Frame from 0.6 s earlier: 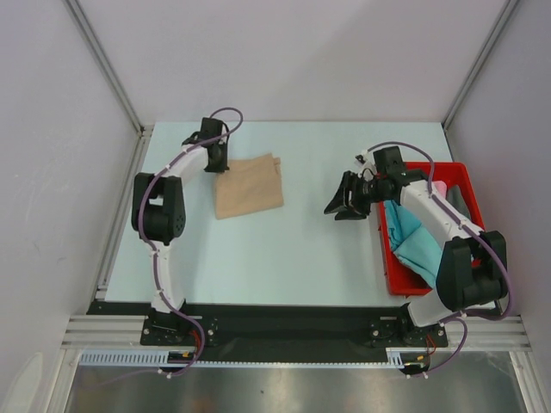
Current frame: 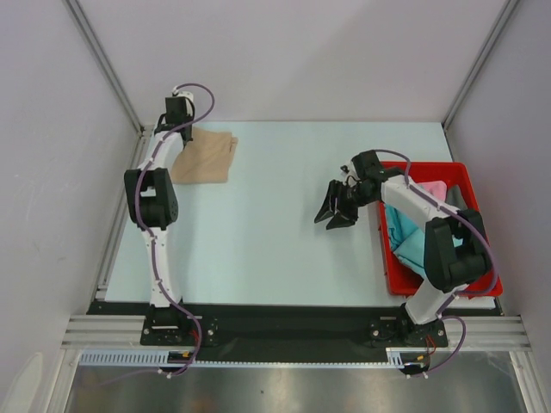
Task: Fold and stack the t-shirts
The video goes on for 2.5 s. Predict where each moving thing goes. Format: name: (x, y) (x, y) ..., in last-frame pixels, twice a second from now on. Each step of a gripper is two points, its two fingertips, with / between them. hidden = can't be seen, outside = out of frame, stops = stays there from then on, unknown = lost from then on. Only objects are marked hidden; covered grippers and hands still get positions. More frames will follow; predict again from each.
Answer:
folded tan t-shirt: (203, 156) (187, 149) stops
robot's left gripper: (179, 135)/(179, 135) (164, 127)/(164, 127) (156, 128)/(164, 128) (156, 138)/(181, 136) (212, 150)/(240, 148) (220, 221)/(240, 219)
robot's right gripper: (315, 221)/(326, 227) (306, 215)/(316, 221) (303, 215)/(313, 221) (307, 217)/(318, 223) (329, 225)/(341, 231) (344, 250)/(362, 261)

